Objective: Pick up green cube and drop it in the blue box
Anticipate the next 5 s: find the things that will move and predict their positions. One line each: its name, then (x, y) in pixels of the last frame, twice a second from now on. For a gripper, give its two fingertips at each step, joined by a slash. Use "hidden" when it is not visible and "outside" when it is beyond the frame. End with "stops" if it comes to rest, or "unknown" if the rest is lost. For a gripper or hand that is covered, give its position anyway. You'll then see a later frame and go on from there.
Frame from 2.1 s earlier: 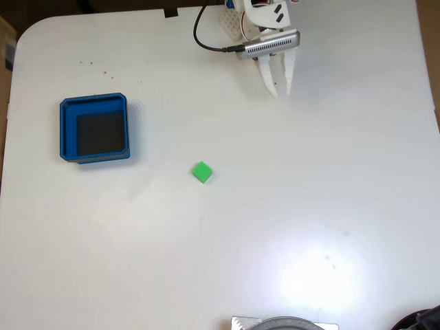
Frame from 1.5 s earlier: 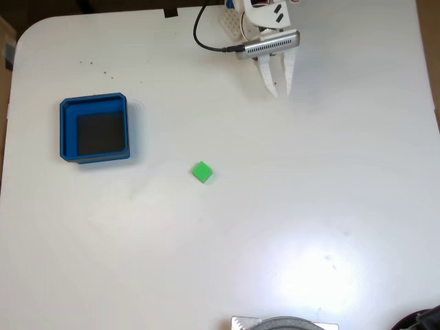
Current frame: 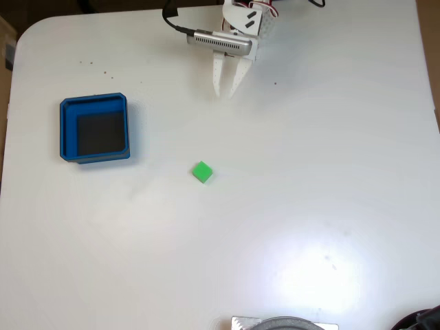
gripper: (225, 98)/(224, 97) (225, 96)/(224, 96) (225, 102)/(224, 102) (218, 124)/(217, 124) (218, 132)/(217, 132) (216, 150)/(215, 150) (216, 154)/(215, 154) (215, 162)/(214, 162) (216, 164)/(207, 162) (214, 173)/(200, 168) (215, 173)/(200, 168)

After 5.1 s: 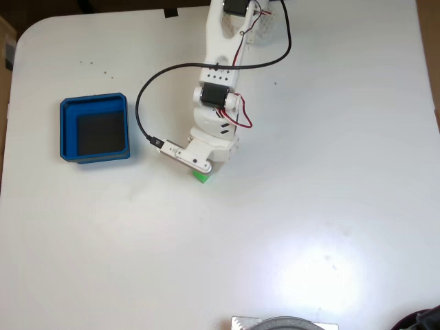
green cube: (202, 172) (202, 172) (202, 172) (202, 172) (203, 173) (206, 175) (183, 168) (150, 151) (117, 129) (97, 111) (93, 111)
gripper: (215, 173)/(201, 168) (213, 180)/(199, 174) (212, 180)/(198, 173) (211, 182)/(198, 176) (211, 182)/(204, 179) (211, 182)/(206, 180) (188, 175)/(183, 172) (160, 160)/(154, 158) (118, 136)/(113, 132) (94, 115)/(90, 111) (99, 121)/(95, 117)

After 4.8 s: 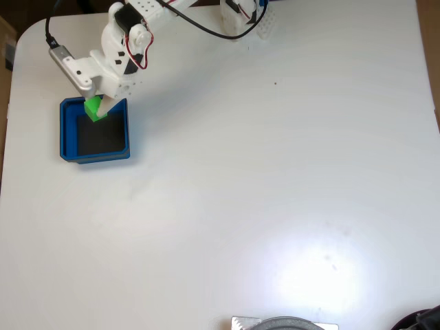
green cube: (96, 109) (90, 115) (92, 126) (95, 133) (93, 137) (92, 141) stops
gripper: (95, 116)/(91, 112) (87, 127)/(84, 123) (86, 126)/(82, 122) (86, 126)/(81, 121) (85, 125)/(80, 119) (91, 101)/(86, 95) (119, 76)/(115, 71) (140, 59)/(140, 59) (159, 60)/(158, 59) (169, 67)/(168, 66) (179, 77)/(178, 77)

